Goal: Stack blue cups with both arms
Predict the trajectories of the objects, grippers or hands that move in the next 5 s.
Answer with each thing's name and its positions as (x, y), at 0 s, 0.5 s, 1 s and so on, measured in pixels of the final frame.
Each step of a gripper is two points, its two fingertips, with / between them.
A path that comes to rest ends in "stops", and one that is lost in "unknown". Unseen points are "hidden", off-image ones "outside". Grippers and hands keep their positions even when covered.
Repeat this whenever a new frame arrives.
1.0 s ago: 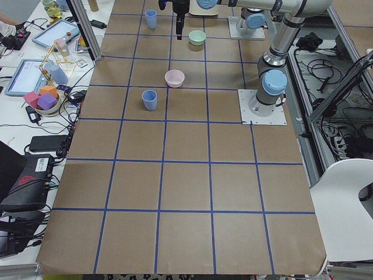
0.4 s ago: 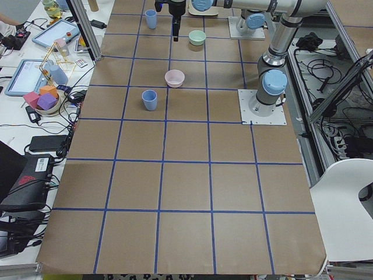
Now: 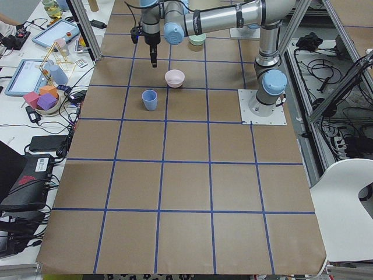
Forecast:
blue cup: (150, 100) (150, 100) (150, 100) (149, 84) (148, 60) (144, 50) (143, 49) (142, 51) stops
blue cup: hidden (151, 19) (151, 19) hidden hidden hidden hidden hidden (150, 13) (145, 14) (143, 21)
robot's left gripper: (156, 66)/(156, 55) (148, 90)/(147, 80) (150, 95)/(149, 90) (145, 86)/(145, 86) (147, 53)/(147, 52) (143, 41)/(143, 41) (144, 45)/(144, 44) (145, 46)/(145, 40) (151, 35)/(152, 26) (163, 33)/(166, 23) (173, 43)/(175, 33)
robot's right gripper: outside outside outside (153, 5)/outside (151, 11)/(153, 3) (152, 14)/(154, 7) (153, 15)/(155, 11) (153, 12)/(153, 12) (149, 7)/(150, 7) (146, 10)/(146, 10) (148, 23)/(149, 22)

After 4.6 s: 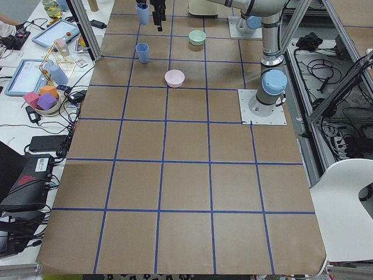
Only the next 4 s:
blue cup: (143, 14) (143, 24) (143, 33) (142, 39) (142, 43) (142, 46) stops
robot's left gripper: (168, 36)/(171, 25) (173, 44)/(175, 34) (171, 47)/(172, 36) stops
robot's right gripper: (146, 14)/(147, 14) (148, 25)/(149, 24) (146, 30)/(147, 30) (146, 34)/(146, 34) (145, 35)/(146, 34) (143, 30)/(148, 24) (148, 14)/(152, 7) (163, 3)/outside (175, 1)/outside

